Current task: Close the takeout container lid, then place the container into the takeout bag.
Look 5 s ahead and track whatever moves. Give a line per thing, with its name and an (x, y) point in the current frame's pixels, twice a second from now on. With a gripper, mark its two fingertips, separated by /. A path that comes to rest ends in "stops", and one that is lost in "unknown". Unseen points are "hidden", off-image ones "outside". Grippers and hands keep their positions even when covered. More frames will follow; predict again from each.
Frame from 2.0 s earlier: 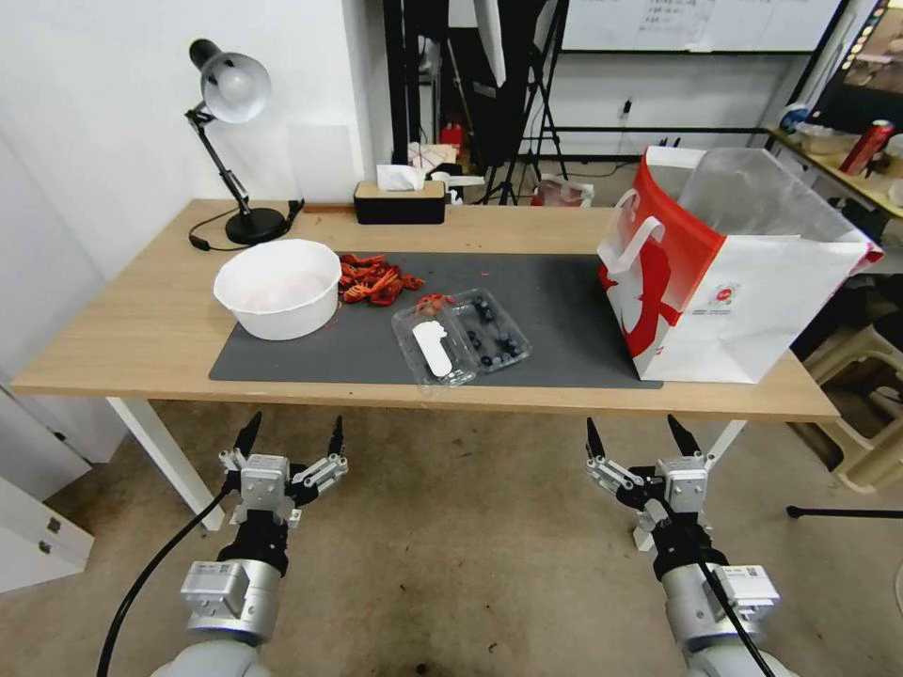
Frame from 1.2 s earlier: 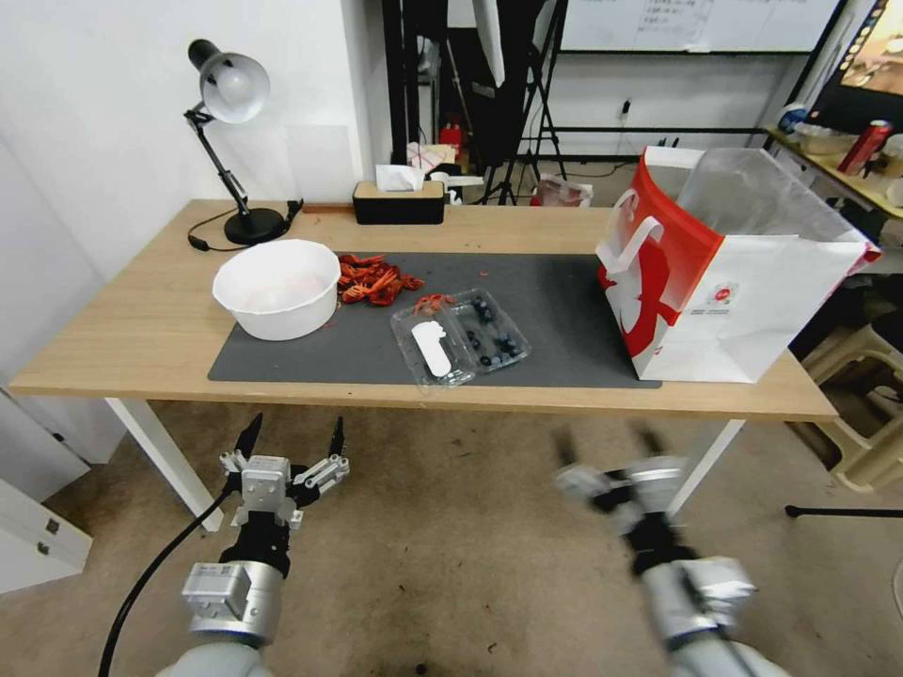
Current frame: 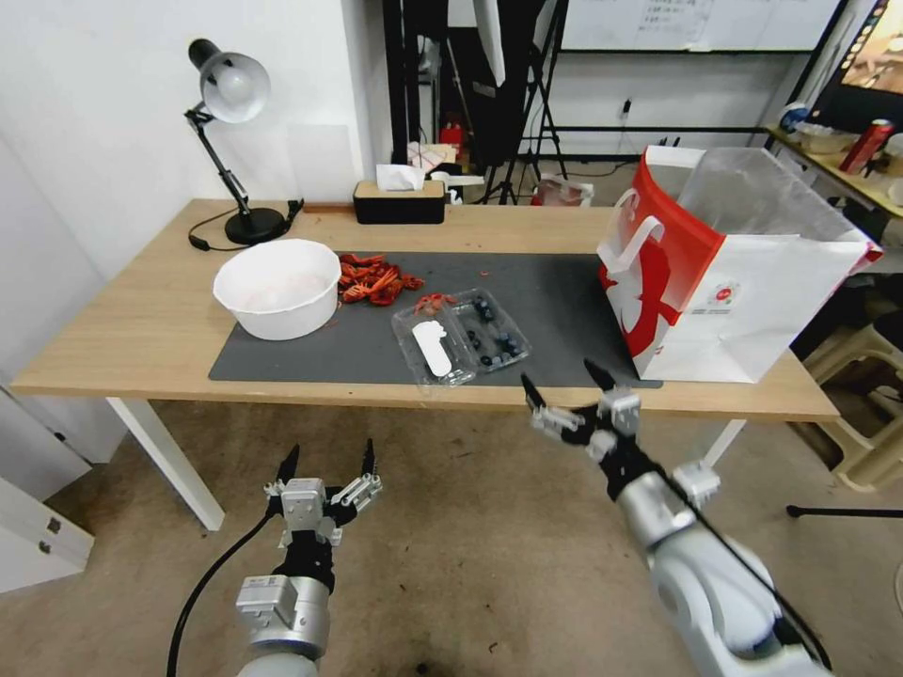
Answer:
clear plastic takeout container: (461, 337) (461, 337) (461, 337) (461, 337) (461, 337) (461, 337) (468, 332) (474, 327) stops
robot's right gripper: (585, 365)/(524, 380) (589, 313)/(532, 323) (577, 324)/(523, 337) (570, 318)/(517, 332) (568, 320)/(516, 335) (572, 324)/(520, 338) (578, 333)/(525, 346) (580, 338)/(526, 351) (585, 300)/(529, 311) (629, 334)/(564, 346) (654, 427)/(589, 437)

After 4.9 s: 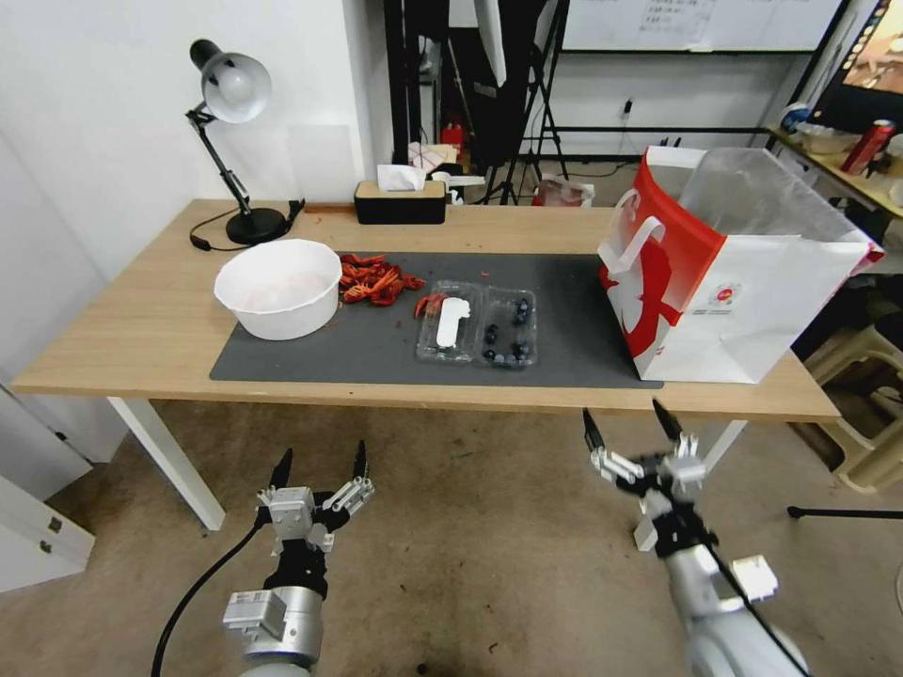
robot's left gripper: (296, 452)/(364, 444) (306, 459)/(372, 452) (349, 412)/(391, 388) (414, 378)/(436, 342) (433, 381)/(460, 342) (467, 373)/(492, 333) (465, 371)/(491, 331) (464, 365)/(490, 326) (457, 357)/(480, 317) (462, 347)/(483, 307) (457, 333)/(477, 293)
robot's right gripper: (653, 414)/(587, 425) (650, 437)/(585, 446) (637, 428)/(574, 440) (631, 429)/(567, 441) (625, 429)/(560, 439) (641, 438)/(575, 447) (642, 439)/(576, 447) (641, 440)/(576, 449) (635, 444)/(570, 452) stops

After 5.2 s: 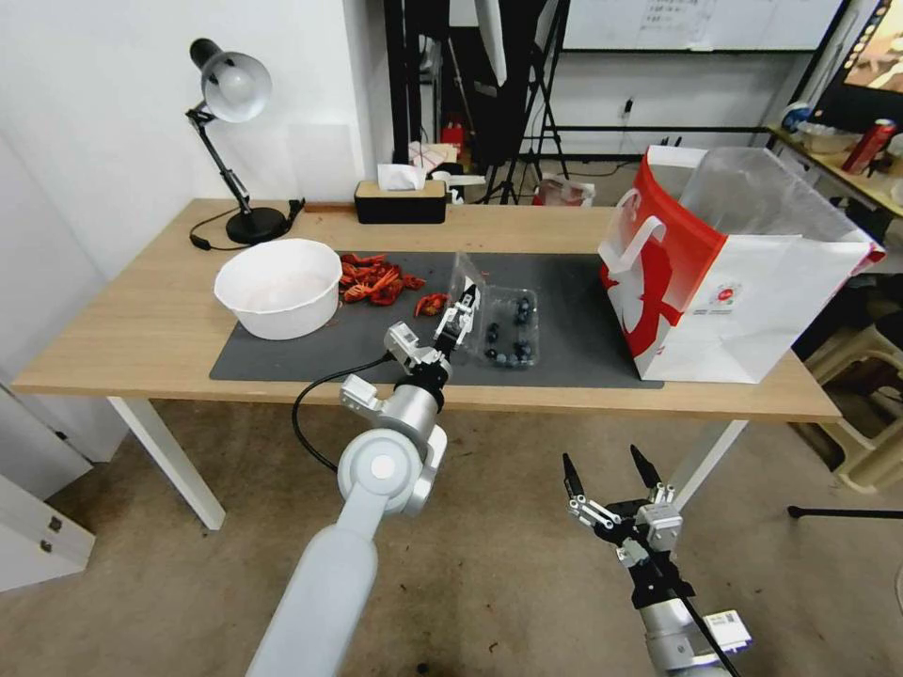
clear plastic takeout container: (492, 315) (500, 315) (506, 315) (509, 315) (512, 318) stops
robot's left gripper: (457, 328)/(476, 289) (475, 323)/(495, 286) (487, 313)/(503, 276) (509, 315)/(524, 287) (524, 325)/(528, 320) (523, 338)/(523, 338) stops
robot's right gripper: (631, 447)/(566, 456) (627, 449)/(562, 462) (619, 449)/(553, 463) (621, 451)/(555, 464) (620, 452)/(554, 466) (621, 447)/(555, 460) (625, 402)/(569, 403) (609, 339)/(577, 311) (593, 325)/(560, 293) (571, 332)/(536, 305) (571, 334)/(536, 310)

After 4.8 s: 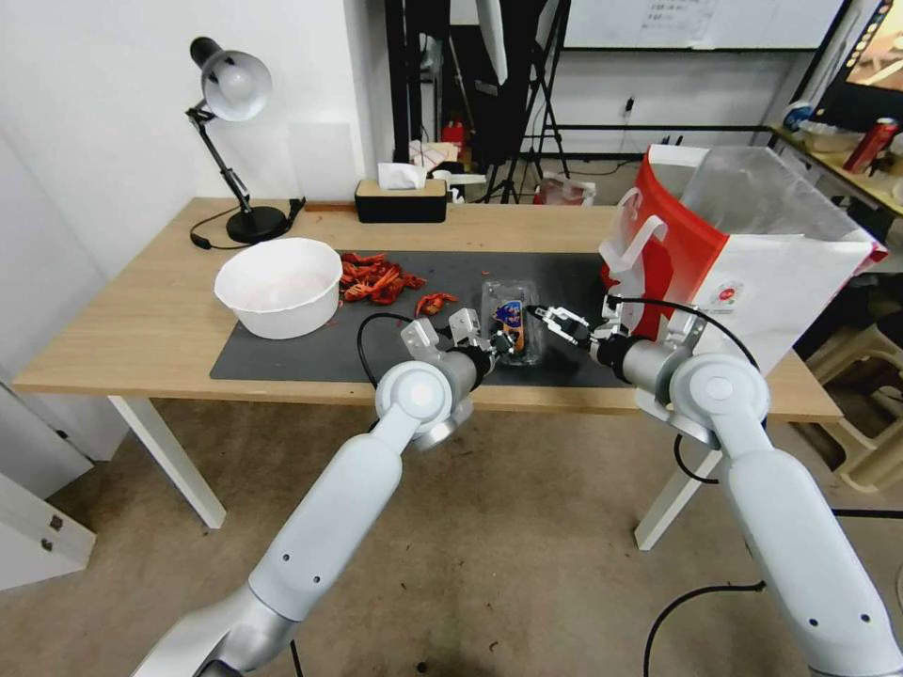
robot's left gripper: (519, 336)/(519, 336) (521, 336)/(521, 336) (520, 335)/(520, 335) (522, 334)/(522, 334) (521, 334)/(521, 334) (520, 335)/(520, 335) (521, 335)/(521, 335) (519, 335)/(519, 335) (507, 330)/(507, 330) (472, 334)/(473, 334) (437, 343)/(443, 342)
robot's right gripper: (565, 334)/(530, 309) (571, 333)/(537, 309) (562, 329)/(527, 306) (552, 328)/(517, 305) (536, 329)/(500, 306) (531, 332)/(495, 309) (521, 333)/(494, 315) (512, 331)/(504, 326) (512, 325)/(512, 325) (516, 321)/(516, 321) (520, 319)/(520, 319)

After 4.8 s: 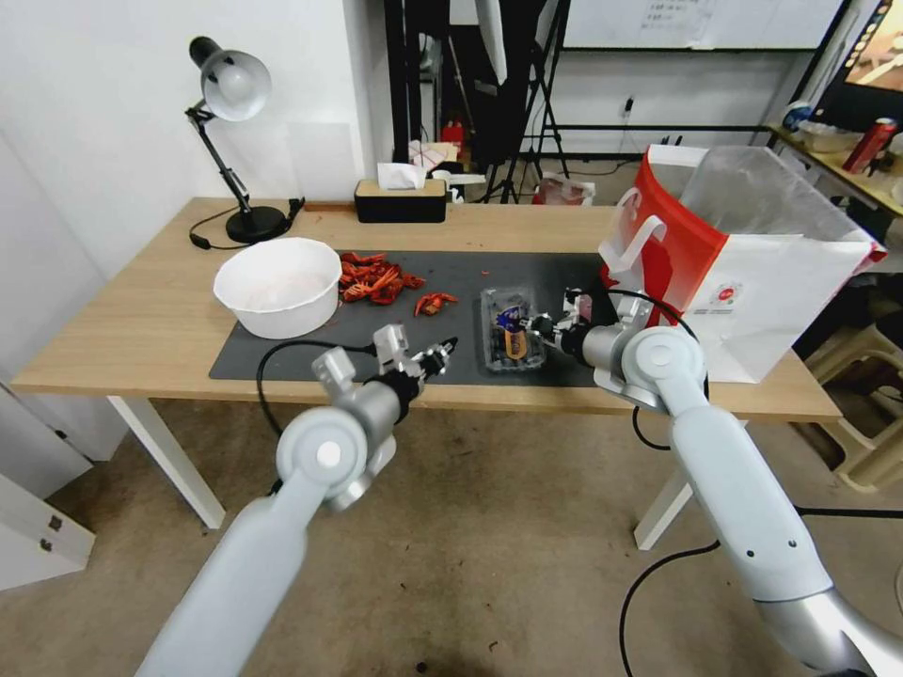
clear plastic takeout container: (512, 329) (521, 326) (530, 324) (543, 288) (617, 164) (762, 68) hidden hidden hidden hidden hidden
robot's left gripper: (457, 342)/(457, 342) (422, 339)/(446, 341) (334, 363)/(397, 376) (311, 409)/(376, 416) (307, 424)/(373, 429) (311, 426)/(376, 430) stops
robot's right gripper: (517, 322)/(517, 322) (534, 324)/(534, 324) (536, 317)/(535, 317) (539, 296)/(539, 296) (645, 129)/(645, 129) (836, 42)/(835, 42) (804, 135)/(796, 134) (804, 169)/(754, 159) (762, 148)/(685, 145) (710, 281)/(635, 291) (703, 415)/(633, 419)

